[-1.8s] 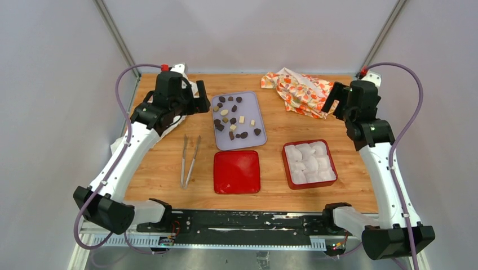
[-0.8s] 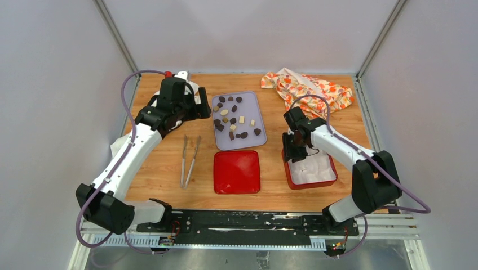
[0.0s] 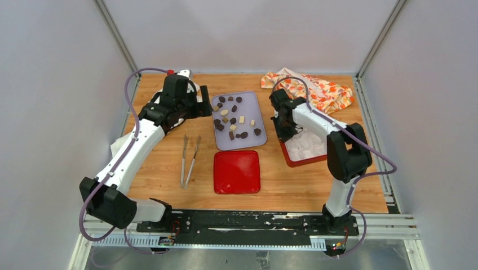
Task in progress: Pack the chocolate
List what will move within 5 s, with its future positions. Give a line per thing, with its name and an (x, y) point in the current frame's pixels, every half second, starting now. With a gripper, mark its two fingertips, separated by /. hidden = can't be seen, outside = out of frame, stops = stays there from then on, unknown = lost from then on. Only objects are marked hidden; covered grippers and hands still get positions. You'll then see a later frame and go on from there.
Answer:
red tin with white paper cups: (303, 143) (298, 137) stops
metal tongs: (189, 161) (189, 161) (189, 161) (189, 161) (189, 161) (189, 161) (212, 158) (251, 164) (274, 173) stops
robot's left gripper: (190, 111)/(211, 108) (190, 110)/(212, 107) (173, 130)/(192, 128) (172, 162)/(184, 159) (179, 163)/(184, 161) (184, 162)/(184, 162) (198, 149)/(198, 149) (251, 165)/(251, 165) (270, 174)/(270, 174) (269, 177)/(280, 172) (265, 164)/(278, 160)
robot's right gripper: (283, 142)/(283, 142) (271, 135)/(280, 133) (276, 114)/(288, 113) (277, 122)/(290, 121) (281, 125)/(293, 124) (285, 125)/(298, 124) (291, 122)/(304, 122) (301, 131)/(314, 131) (306, 135)/(319, 135) (307, 141)/(321, 141) (304, 150)/(322, 149)

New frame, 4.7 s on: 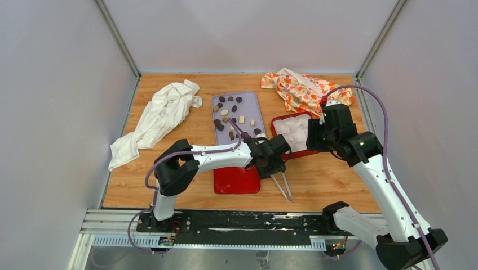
metal tongs: (277, 175) (277, 175) (277, 175) (277, 175) (277, 175) (278, 175) (277, 175) (277, 169) (271, 150) stops
robot's left gripper: (271, 176)/(282, 171) (238, 145)/(250, 138) (188, 136)/(205, 128) (189, 140)/(206, 134) (188, 142)/(206, 135) (190, 143)/(207, 137) (191, 144)/(208, 138) (190, 141)/(207, 135) (186, 135)/(202, 130) (193, 131)/(210, 126) (197, 131)/(213, 126)
robot's right gripper: (308, 143)/(321, 142) (296, 160)/(317, 158) (274, 180)/(293, 175) (271, 178)/(285, 174) (268, 176)/(281, 173) (270, 179)/(284, 176) (269, 176)/(278, 173) (272, 164)/(276, 163) (264, 148)/(270, 146) (265, 153)/(273, 150) (263, 155)/(274, 152)

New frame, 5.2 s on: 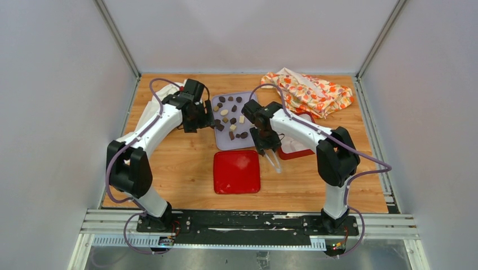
metal tongs: (267, 149) (267, 148) (265, 146) (264, 146) (268, 142) (290, 134) (293, 140) stops
robot's right gripper: (264, 155)/(273, 151) (262, 153)/(271, 150) (261, 150)/(270, 147) (260, 149)/(268, 147) (260, 143)/(268, 141) (285, 134)/(293, 133) (288, 140)/(296, 139) (288, 141)/(296, 140) (288, 141)/(296, 140) (287, 144)/(295, 143) (286, 145)/(293, 144)

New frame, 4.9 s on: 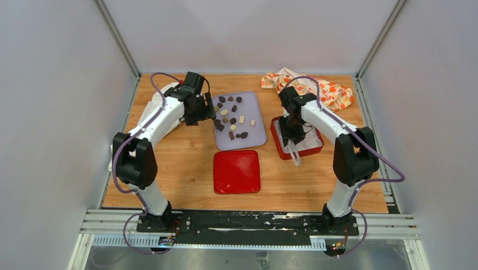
metal tongs: (291, 142) (290, 140) (287, 139) (273, 135) (264, 136) (268, 135) (279, 132) (291, 129) (298, 139) stops
robot's right gripper: (286, 145)/(294, 144) (285, 143)/(293, 142) (285, 140)/(292, 139) (265, 140)/(272, 138) (256, 141)/(265, 139) (254, 139)/(263, 138) (256, 139)/(261, 138) (285, 126)/(291, 126) (296, 140)/(302, 140) stops

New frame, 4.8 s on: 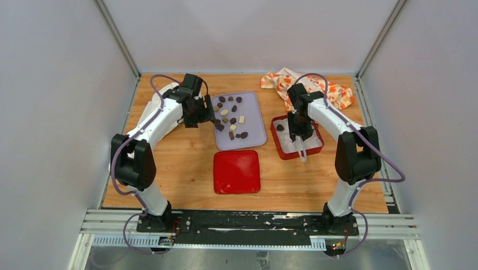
metal tongs: (299, 139) (300, 135) (277, 132) (258, 137) (252, 133) (255, 131) (273, 132) (307, 136) stops
robot's right gripper: (294, 141)/(302, 140) (294, 136)/(302, 135) (272, 130)/(280, 128) (253, 140)/(261, 138) (247, 137)/(255, 135) (251, 137)/(258, 135) (267, 127)/(273, 126) (303, 135)/(310, 136) stops

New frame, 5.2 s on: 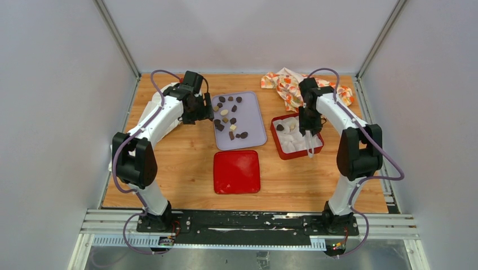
metal tongs: (308, 134) (301, 130) (278, 141) (259, 150) (261, 144) (262, 139) (291, 147) (296, 160) (295, 160) (292, 158) (292, 157)
robot's right gripper: (305, 135)/(312, 135) (288, 125)/(295, 124) (255, 152)/(263, 148) (255, 155)/(263, 151) (256, 151)/(262, 148) (258, 142)/(264, 139) (288, 144)/(295, 143) (292, 161)/(299, 159) (289, 160)/(296, 158) stops

